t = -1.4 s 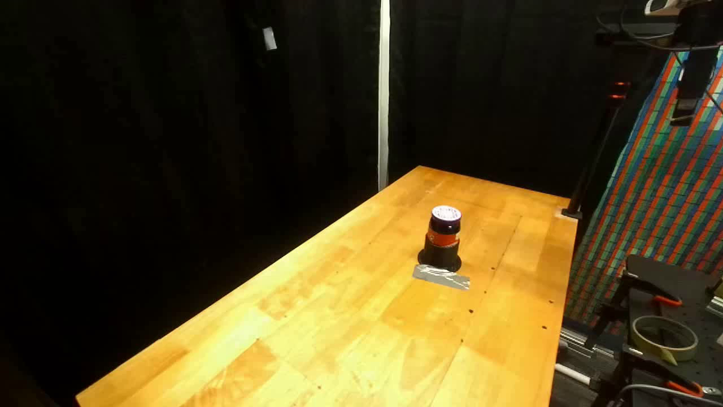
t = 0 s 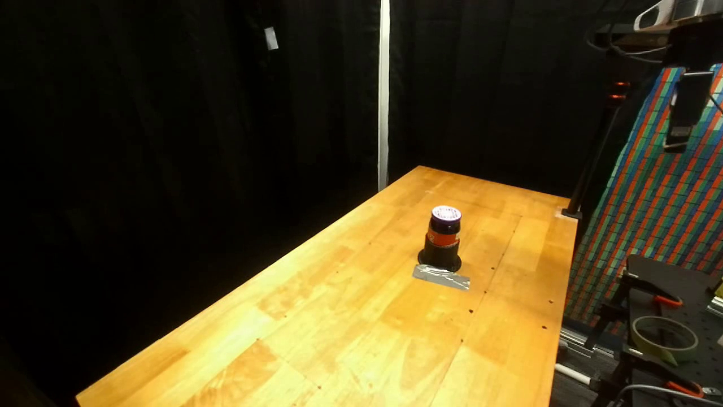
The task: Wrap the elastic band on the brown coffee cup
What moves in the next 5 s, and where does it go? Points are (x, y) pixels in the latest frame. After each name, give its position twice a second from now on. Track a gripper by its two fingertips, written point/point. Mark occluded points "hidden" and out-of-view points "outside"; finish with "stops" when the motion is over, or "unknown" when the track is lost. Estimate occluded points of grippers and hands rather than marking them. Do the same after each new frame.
thin elastic band: (674, 147) (576, 173) (493, 193) (443, 203) (427, 207) (434, 206) (435, 211) (440, 214) (448, 218) (454, 226) (456, 230)
gripper: (672, 142)/(672, 152) (572, 157)/(556, 174) (507, 182)/(486, 201) (450, 200)/(425, 214) (439, 206)/(414, 219) (447, 198)/(424, 211) (448, 208)/(427, 222) (450, 210)/(430, 225) (462, 211)/(443, 227) (470, 222)/(451, 238) (475, 223)/(451, 238)

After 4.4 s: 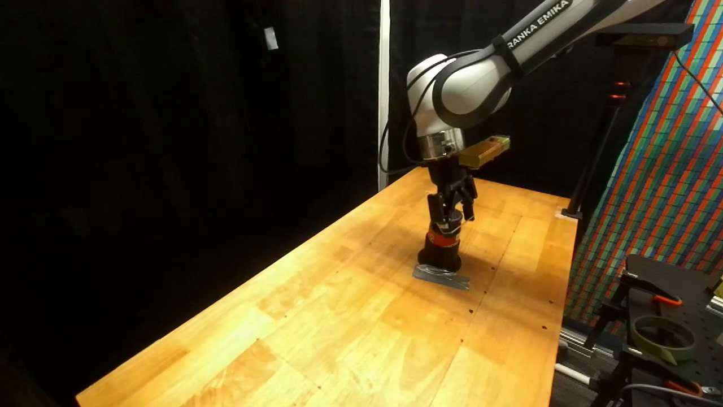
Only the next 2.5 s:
gripper: (470, 220)/(451, 237) (473, 223)/(451, 239) (477, 230)/(450, 239) (479, 236)/(455, 240) (483, 233)/(476, 235) (480, 223)/(477, 224)

